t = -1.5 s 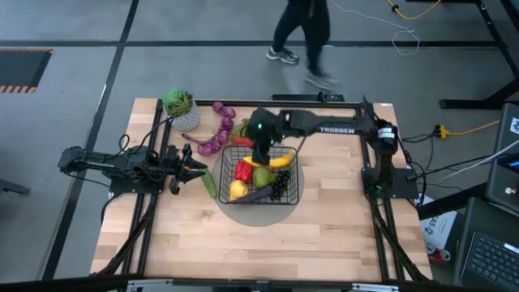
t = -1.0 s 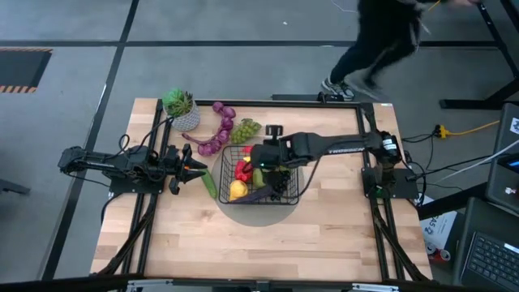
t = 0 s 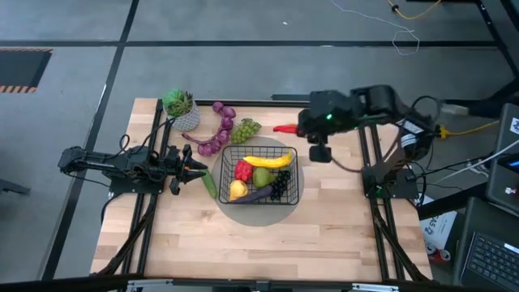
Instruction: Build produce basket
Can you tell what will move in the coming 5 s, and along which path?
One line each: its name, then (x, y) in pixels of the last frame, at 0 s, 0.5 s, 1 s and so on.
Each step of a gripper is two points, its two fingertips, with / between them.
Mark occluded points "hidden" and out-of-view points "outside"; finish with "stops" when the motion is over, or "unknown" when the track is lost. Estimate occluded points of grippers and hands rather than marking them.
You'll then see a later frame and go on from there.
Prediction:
red chili pepper: (289, 129) (281, 139) (272, 149) (268, 157) (271, 173) (276, 186) stops
robot's left gripper: (207, 168)/(205, 173) (207, 168)/(205, 173) (207, 168)/(205, 173) (207, 168)/(205, 173) (207, 168)/(205, 173) (207, 168)/(205, 173) (207, 168)/(205, 173) (209, 161)/(209, 165) (207, 154)/(207, 158) (190, 160)/(194, 162) (181, 166)/(187, 168)
robot's right gripper: (299, 136)/(299, 129) (283, 148)/(282, 142) (280, 162)/(279, 154) (274, 159)/(273, 152) (274, 166)/(272, 154) (277, 169)/(275, 156) (296, 159)/(294, 145) (317, 140)/(317, 125) (316, 149)/(317, 136) stops

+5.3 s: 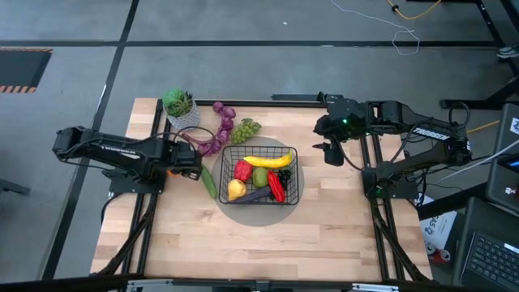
orange fruit cluster: (176, 165) (176, 165) (176, 165) (176, 165) (175, 165) (176, 165) (193, 146) (204, 158) (213, 180) (219, 194) (220, 195)
robot's left gripper: (183, 168)/(189, 170) (177, 157)/(183, 159) (175, 162)/(181, 164) (175, 162)/(181, 164) (175, 162)/(180, 164) (178, 161)/(178, 161) (191, 149)/(191, 149) (226, 149)/(227, 149) (234, 153)/(235, 155) (234, 154)/(235, 156) (211, 179)/(213, 183)

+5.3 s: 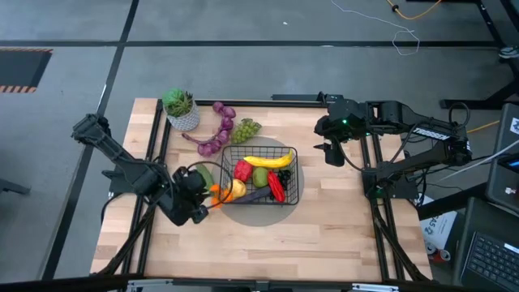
orange fruit cluster: (220, 195) (220, 195) (220, 196) (220, 196) (221, 196) (221, 196) (221, 195) (225, 190) (235, 177) (242, 180) (244, 186)
robot's left gripper: (209, 192)/(211, 196) (215, 194)/(217, 197) (215, 198)/(216, 202) (217, 197)/(219, 201) (219, 195)/(221, 198) (219, 195)/(220, 197) (221, 193)/(221, 193) (225, 190)/(225, 190) (234, 171)/(234, 171) (239, 161)/(240, 163) (240, 162)/(241, 164)

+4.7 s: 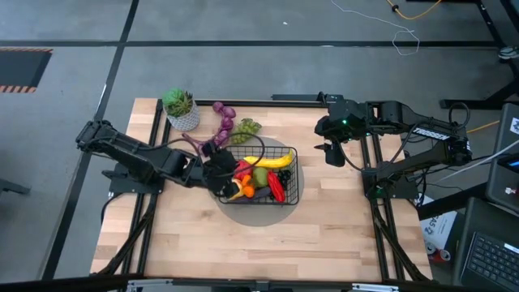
robot's left gripper: (240, 162)/(241, 164) (240, 162)/(241, 164) (230, 169)/(231, 171) (230, 163)/(230, 165) (218, 161)/(222, 169) (199, 173)/(205, 180) (176, 156)/(185, 157) (194, 162)/(201, 162) (198, 164)/(206, 164) (202, 171)/(210, 171) (200, 175)/(207, 176)

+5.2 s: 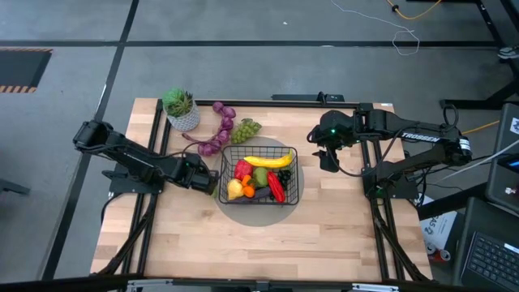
green cucumber: (207, 180) (207, 180) (204, 178) (201, 177) (196, 178) (194, 179) (194, 182) stops
robot's left gripper: (199, 175)/(207, 176) (203, 177)/(210, 176) (201, 176)/(209, 175) (186, 176)/(193, 178) (186, 173)/(193, 176) (189, 175)/(190, 175) (193, 176)/(194, 176) (194, 176)/(194, 176) (190, 175)/(197, 177) (183, 175)/(194, 176) (184, 176)/(195, 176)

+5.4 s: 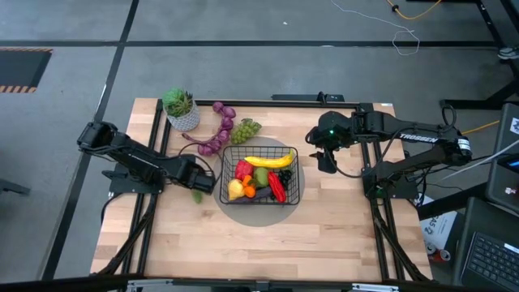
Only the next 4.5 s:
green cucumber: (194, 184) (192, 184) (190, 184) (187, 182) (207, 158) (245, 150) (250, 160) (255, 170) stops
robot's left gripper: (188, 177)/(199, 177) (189, 179)/(200, 179) (187, 181)/(198, 182) (179, 178)/(184, 178) (196, 155)/(200, 156) (247, 148)/(250, 153) (253, 152)/(256, 162) (251, 150)/(254, 162) (235, 142)/(240, 154) (206, 138)/(212, 148)
robot's right gripper: (310, 156)/(311, 143) (310, 156)/(311, 144) (311, 157)/(312, 144) (311, 157)/(312, 144) (311, 157)/(312, 144) (311, 157)/(312, 144) (312, 157)/(313, 144) (312, 157)/(313, 144) (310, 156)/(311, 143) (297, 150)/(298, 137)

